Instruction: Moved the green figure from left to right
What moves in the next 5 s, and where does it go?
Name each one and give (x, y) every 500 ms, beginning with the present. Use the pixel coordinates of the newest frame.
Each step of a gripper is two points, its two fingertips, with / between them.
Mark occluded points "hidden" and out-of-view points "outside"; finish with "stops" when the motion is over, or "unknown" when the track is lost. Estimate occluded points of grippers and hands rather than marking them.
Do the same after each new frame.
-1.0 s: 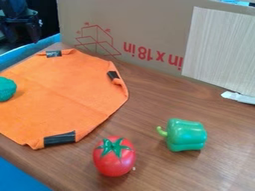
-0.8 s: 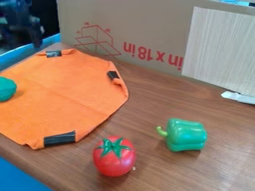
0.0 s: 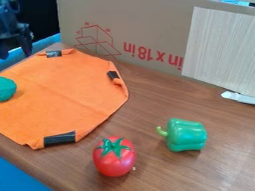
green toy broccoli: (4, 89) (4, 89) (4, 89) (4, 89) (3, 90) (3, 91) (1, 92) (9, 88) (43, 84) (86, 86) (128, 87)
black robot gripper: (4, 59)/(29, 56) (3, 73)/(28, 70) (0, 77)/(23, 74) (0, 80)/(18, 77) (0, 86)/(18, 84) (0, 93)/(19, 92) (0, 93)/(16, 92) (7, 85)/(20, 85) (41, 81)/(55, 81) (82, 81)/(96, 83) (124, 81)/(137, 84)

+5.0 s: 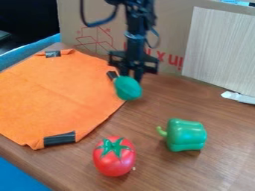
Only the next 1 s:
green toy broccoli: (128, 87) (157, 93) (169, 93)
black robot gripper: (124, 81)/(137, 84) (150, 87)/(166, 89) (159, 89)/(182, 93)

